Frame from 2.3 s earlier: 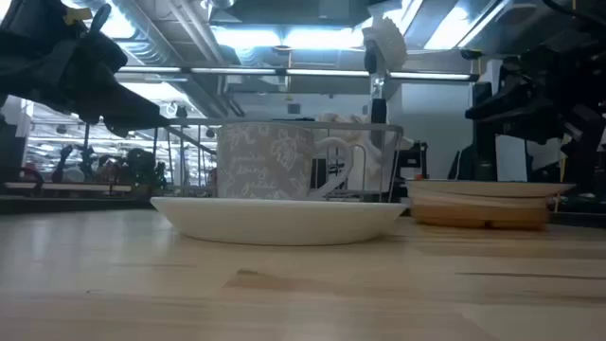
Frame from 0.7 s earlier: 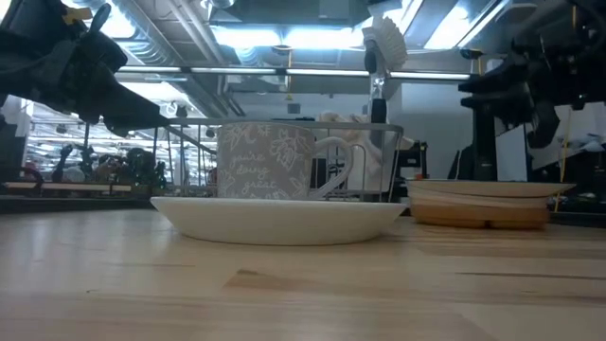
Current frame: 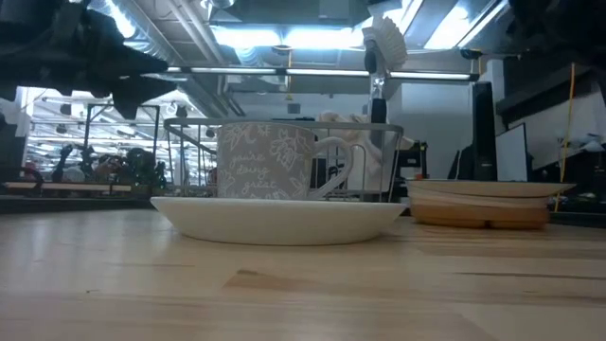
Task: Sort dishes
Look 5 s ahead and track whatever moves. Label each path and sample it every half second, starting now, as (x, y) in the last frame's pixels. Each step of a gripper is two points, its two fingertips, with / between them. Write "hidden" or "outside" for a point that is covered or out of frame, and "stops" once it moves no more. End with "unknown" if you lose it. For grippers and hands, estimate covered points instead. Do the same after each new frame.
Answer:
cream plate with blue inside: (490, 189) (490, 189) (490, 189) (490, 189) (490, 189) (490, 189) (490, 189) (490, 189) (487, 189) (483, 181) (479, 170)
small white plate: (480, 197) (480, 197) (480, 197) (480, 197) (480, 197) (480, 197) (480, 197) (480, 197) (481, 196) (482, 189) (482, 182)
robot's left gripper: (174, 87)/(166, 71) (175, 84)/(167, 63) (175, 84)/(167, 64) (175, 85)/(167, 65) (173, 93)/(166, 75) (172, 101)/(165, 83) (171, 107)/(164, 90) (169, 112)/(162, 95) stops
robot's right gripper: outside (484, 17)/(466, 26) (492, 129)/(475, 138) (522, 158)/(501, 170) (511, 91)/(491, 99) (514, 180)/(497, 171) (511, 194)/(496, 180) (509, 196)/(498, 186) (500, 191)/(497, 187) (504, 185)/(501, 182) (491, 155)/(489, 154)

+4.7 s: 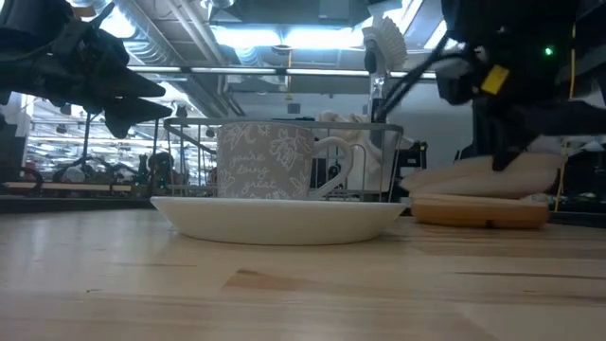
cream plate with blue inside: (482, 175) (477, 166) (486, 167) (485, 150) (485, 150) (485, 150) (486, 149) (488, 148) (483, 144) (479, 143) (476, 139)
robot's left gripper: (169, 113)/(162, 97) (169, 113)/(162, 96) (169, 113)/(162, 96) (169, 113)/(162, 96) (172, 97)/(166, 77) outside (311, 10)/outside (384, 81)/(386, 84) (417, 89)/(419, 102) (450, 103)/(456, 120) (447, 116)/(452, 132)
robot's right gripper: (496, 166)/(494, 164) (495, 157)/(493, 155) (508, 154)/(506, 153) (503, 122)/(503, 122) (501, 123)/(500, 122) (504, 123)/(502, 123) (510, 124)/(509, 124) (513, 125)/(512, 125) (496, 109)/(495, 109) (495, 109)/(493, 109) (486, 100)/(485, 100)

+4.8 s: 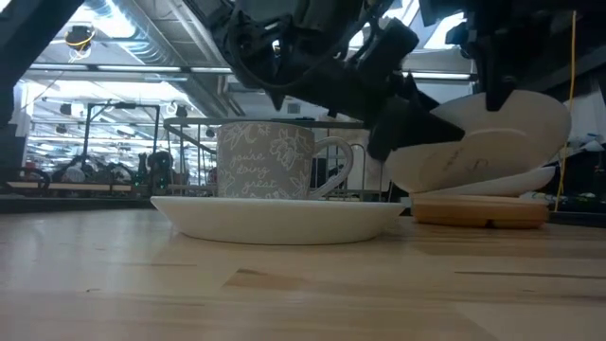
cream plate with blue inside: (478, 143) (472, 133) (474, 134) (481, 132) (499, 70) (487, 34) (408, 11) (320, 32) (271, 64) (250, 105) (239, 137)
robot's left gripper: (447, 116)/(453, 132) (446, 118)/(451, 132) (450, 123)/(450, 126) (456, 119)/(456, 122) (468, 64)/(469, 67) (450, 14)/(450, 17) outside/(373, 2) (285, 31)/(282, 34) (254, 55)/(251, 57) (236, 89)/(234, 90) (217, 116)/(214, 116)
robot's right gripper: (494, 109)/(493, 109) (478, 89)/(477, 89) (481, 88)/(477, 89) (482, 67)/(476, 69) outside outside outside outside outside outside outside

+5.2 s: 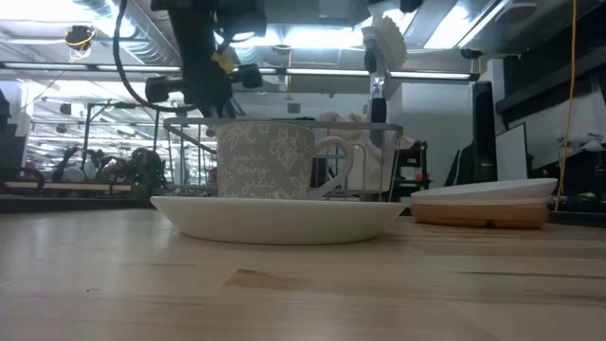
cream plate with blue inside: (241, 144) (250, 147) (254, 149) (258, 152) (258, 153) (256, 153) (254, 153) (252, 152) (246, 152) stops
wire dish rack: (283, 163) (295, 164) (296, 163) (294, 163) (292, 163) (292, 163) (292, 163) (292, 163) (286, 163) stops
robot's left gripper: (218, 122)/(215, 122) (227, 117)/(224, 118) (235, 120)/(232, 121) (243, 142)/(238, 142) (254, 140)/(241, 145) (256, 126)/(239, 134) (254, 117)/(237, 126) (241, 109)/(226, 119) (226, 73)/(215, 86) (221, 50)/(218, 63) (219, 59)/(219, 62)
robot's right gripper: (408, 14)/(403, 13) (407, 16)/(403, 16) (408, 16)/(403, 15) (408, 16)/(403, 15) (408, 16)/(403, 15) (408, 16)/(404, 15) (411, 15)/(406, 15) (412, 14)/(407, 14) (411, 21)/(405, 22) (393, 43)/(386, 43) (373, 104)/(367, 102)

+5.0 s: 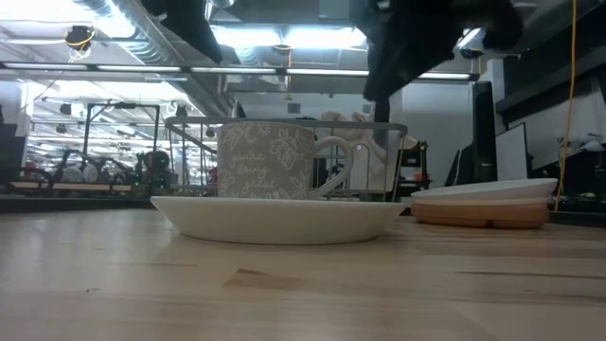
grey floral mug: (272, 174) (272, 174) (269, 171) (251, 170) (234, 168) (223, 167) (223, 167) (220, 166) (231, 163) (307, 155) (383, 146)
white deep plate: (278, 220) (278, 220) (278, 220) (273, 219) (268, 219) (265, 219) (264, 219) (262, 219) (265, 219) (292, 221) (318, 222)
robot's right gripper: (373, 104)/(367, 102) (361, 98)/(352, 98) (356, 151)/(341, 149) (355, 174)/(341, 168) (318, 146)/(308, 147) (308, 152)/(303, 159) (289, 143)/(289, 152) (282, 145)/(286, 149) (282, 144)/(283, 145) (325, 110)/(322, 111) (414, 85)/(408, 88)

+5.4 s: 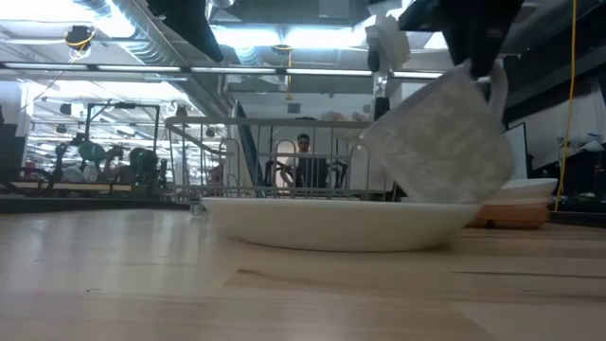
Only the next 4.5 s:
grey floral mug: (443, 139) (480, 130) (519, 123) (562, 117) (587, 102) (591, 147) (597, 175) stops
robot's left gripper: (219, 60)/(220, 62) (219, 60)/(220, 61) (218, 60)/(221, 61) (218, 63)/(221, 63) (208, 84)/(211, 85) (200, 119)/(203, 123) (225, 113)/(229, 115) (236, 109)/(233, 106) (209, 97)/(173, 99) (236, 207)/(202, 229)
robot's right gripper: (484, 75)/(475, 78) (524, 41)/(514, 46) (559, 48)/(546, 54) (565, 42)/(552, 46) outside outside outside outside outside outside

